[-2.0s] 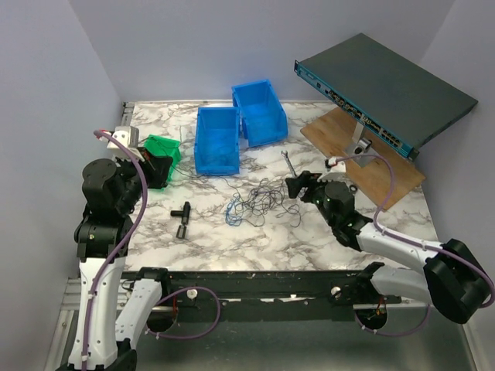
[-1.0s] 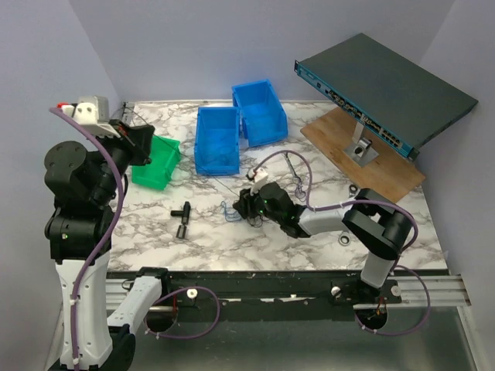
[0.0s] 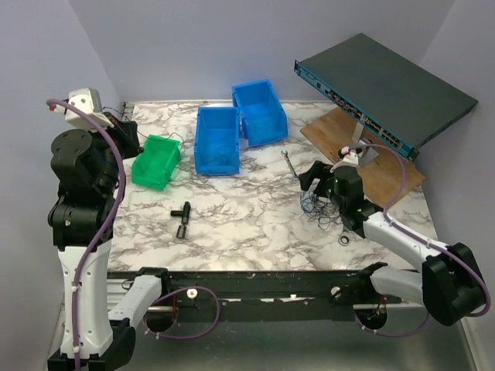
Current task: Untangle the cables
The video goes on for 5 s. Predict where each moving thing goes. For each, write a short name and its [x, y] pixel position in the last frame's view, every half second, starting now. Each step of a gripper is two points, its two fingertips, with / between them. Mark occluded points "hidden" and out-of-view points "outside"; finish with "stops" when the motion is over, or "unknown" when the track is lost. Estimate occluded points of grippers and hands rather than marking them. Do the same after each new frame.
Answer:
thin black cable: [155, 142] [188, 147] [210, 165] [226, 149] [241, 133] [255, 112] [268, 95] [266, 101] [261, 109] [261, 117] [261, 122]
robot's left gripper: [132, 121]/[133, 121] [156, 114]/[156, 114] [190, 123]/[191, 123] [195, 137]/[195, 137] [231, 173]/[231, 173] [247, 122]/[247, 122] [269, 105]/[269, 105] [258, 95]/[258, 95] [253, 108]/[258, 103] [239, 107]/[249, 101] [224, 128]/[238, 124]
robot's right gripper: [301, 175]/[321, 180] [274, 169]/[290, 164] [234, 167]/[247, 152] [239, 154]/[239, 154] [247, 101]/[247, 101] [257, 80]/[258, 80] [267, 75]/[267, 75] [266, 76]/[266, 76] [263, 86]/[263, 86] [257, 95]/[267, 95] [251, 99]/[273, 99]

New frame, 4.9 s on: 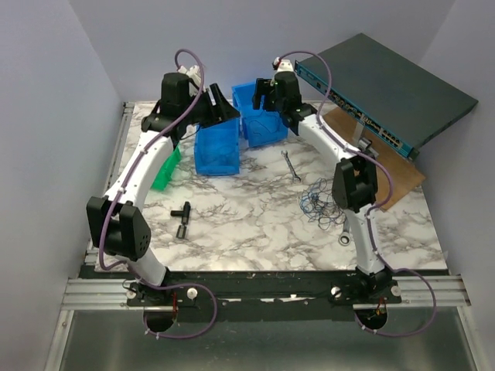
thin blue cable: [311, 203] [311, 203] [311, 204] [311, 205] [295, 210] [260, 219] [244, 226] [244, 228] [242, 224] [241, 221] [241, 220]
thin black cable: [326, 204] [326, 204] [326, 205] [326, 207] [308, 212] [274, 220] [260, 221] [262, 221] [263, 216] [266, 213] [272, 212]
thin dark purple cable: [329, 201] [329, 201] [329, 202] [329, 203] [312, 208] [278, 214] [266, 213] [269, 211] [274, 206] [279, 202] [283, 200]
robot's left gripper: [225, 117]/[238, 113] [215, 165]/[233, 163] [210, 199]/[232, 201] [215, 196]/[237, 204] [217, 195]/[239, 203] [220, 199]/[242, 207] [227, 203]/[247, 212] [245, 215]/[261, 222] [246, 215]/[248, 215] [230, 208]/[246, 212] [227, 211]/[243, 215]
robot's right gripper: [251, 100]/[270, 100] [270, 139]/[292, 139] [297, 186]/[320, 189] [306, 197]/[329, 202] [298, 199]/[298, 199] [256, 209]/[270, 206] [272, 209]/[288, 206] [267, 224]/[279, 221] [279, 213]/[279, 213] [298, 203]/[298, 203] [298, 205]/[298, 205]

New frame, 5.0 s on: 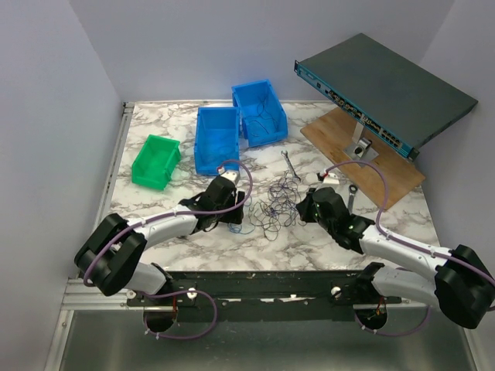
thin blue cable: [241, 220] [237, 220] [225, 210] [200, 195] [189, 187] [198, 179] [198, 179] [198, 178] [199, 177] [205, 166] [211, 155]
thin black cable: [272, 212] [274, 212] [273, 210] [264, 208] [255, 208] [253, 209] [252, 209] [257, 206] [280, 205] [295, 206] [294, 207]
thin dark purple cable: [284, 200] [287, 201] [295, 202] [303, 204] [302, 207] [299, 209] [298, 209] [298, 209] [301, 207] stops
robot's left gripper: [226, 211]/[242, 215] [234, 210]/[236, 210] [221, 192]/[221, 192] [171, 173]/[171, 173] [184, 174]/[184, 173] [191, 170]/[191, 170] [191, 170]/[192, 170] [192, 170]/[192, 170] [192, 170]/[192, 169] [203, 164]/[203, 164] [224, 120]/[224, 120]
robot's right gripper: [298, 205]/[298, 205] [299, 204]/[299, 204] [324, 204]/[324, 204] [334, 209]/[334, 209] [299, 207]/[318, 208] [241, 200]/[257, 190] [230, 196]/[243, 197] [233, 198]/[234, 198] [300, 192]/[300, 192] [311, 201]/[320, 203] [300, 200]/[319, 201]

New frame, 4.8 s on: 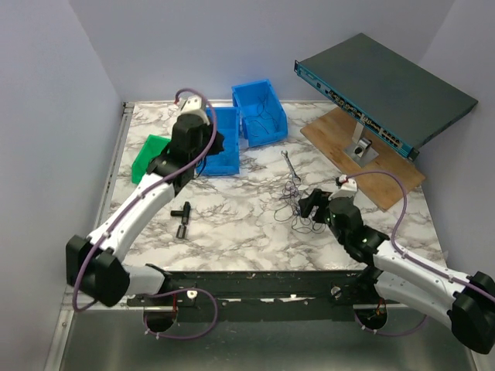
thin blue cable: [210, 157] [212, 152] [216, 146] stops
thin black cable: [294, 207] [294, 207] [294, 207] [294, 207] [291, 207] [281, 211] [271, 218] [270, 218] [270, 217] [261, 209] [243, 197]
thin dark purple cable: [302, 206] [302, 206] [302, 206] [302, 206] [300, 207] [293, 211] [287, 217] [286, 217] [286, 217] [288, 214] [293, 206]
robot's left gripper: [221, 136]/[221, 136] [205, 122]/[205, 122] [201, 120]/[215, 119] [206, 145]/[233, 143] [232, 182]/[255, 191] [238, 176]/[261, 188] [256, 183]/[276, 196] [252, 200]/[267, 208] [257, 207]/[257, 207] [234, 190]/[234, 190] [185, 186]/[185, 186]
robot's right gripper: [300, 200]/[320, 202] [302, 201]/[320, 202] [304, 201]/[321, 202] [305, 201]/[323, 204] [295, 197]/[313, 200] [275, 204]/[278, 204] [281, 195]/[296, 192] [282, 195]/[298, 194] [276, 195]/[290, 195] [304, 189]/[304, 189] [340, 194]/[341, 195]

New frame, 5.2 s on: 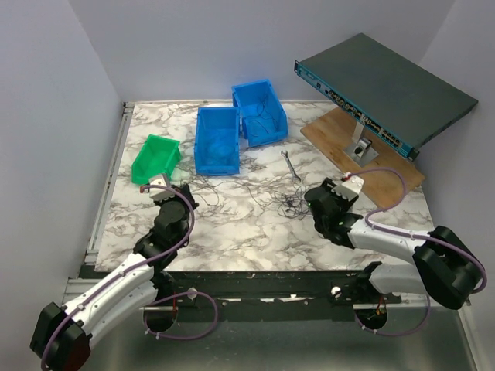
thin black cable: [236, 192] [236, 192] [236, 192] [232, 190] [244, 195] [255, 204] [249, 209] [248, 209] [245, 209] [238, 208] [236, 207]
thin dark purple cable: [295, 202] [295, 202] [303, 202] [319, 202] [315, 201] [304, 201] [301, 202] [301, 201] [296, 201] [285, 200] [281, 199]
robot's left gripper: [185, 184]/[185, 184] [190, 183]/[190, 183] [190, 182]/[190, 182] [172, 189]/[172, 189] [185, 185]/[205, 181] [233, 181]/[252, 191] [263, 197]/[274, 205] [275, 207]/[277, 208] [261, 199]/[261, 199] [257, 196]/[257, 196] [258, 196]/[258, 196]
robot's right gripper: [322, 187]/[338, 196] [292, 193]/[313, 194] [288, 201]/[301, 201] [327, 197]/[327, 197] [314, 195]/[314, 195] [300, 198]/[300, 198] [299, 198]/[299, 198] [298, 198]/[299, 198] [301, 194]/[306, 195] [290, 199]/[305, 200] [267, 204]/[283, 200]

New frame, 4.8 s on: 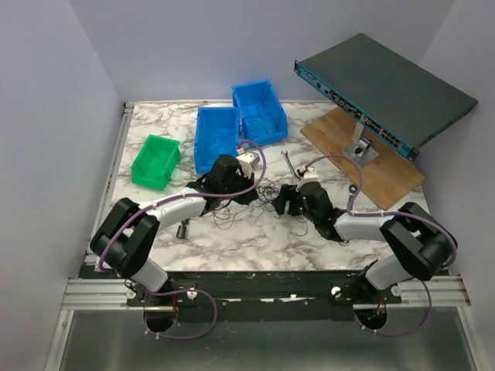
thin black cable: [237, 207] [235, 207] [229, 204] [227, 201] [227, 202] [227, 203] [228, 206] [230, 211] [230, 212] [229, 212] [210, 212]
thin dark purple cable: [282, 200] [279, 198] [291, 195] [304, 197] [317, 202] [319, 200] [312, 195] [317, 198] [319, 198] [320, 198] [334, 201]
robot's left gripper: [258, 196]/[258, 196] [258, 196]/[258, 196] [224, 186]/[224, 186] [196, 183]/[196, 183] [172, 191]/[173, 191] [174, 192]/[174, 192] [190, 183]/[214, 179] [231, 181]/[254, 190] [260, 184]/[277, 193] [263, 198]/[263, 198] [227, 179]/[228, 179]
robot's right gripper: [272, 201]/[289, 199] [275, 197]/[276, 196] [315, 192]/[315, 192] [342, 197]/[342, 197] [356, 203]/[356, 203] [355, 201]/[355, 201] [313, 188]/[335, 196] [291, 191]/[314, 193] [295, 193]/[315, 196] [310, 194]/[312, 195] [326, 192]/[327, 192]

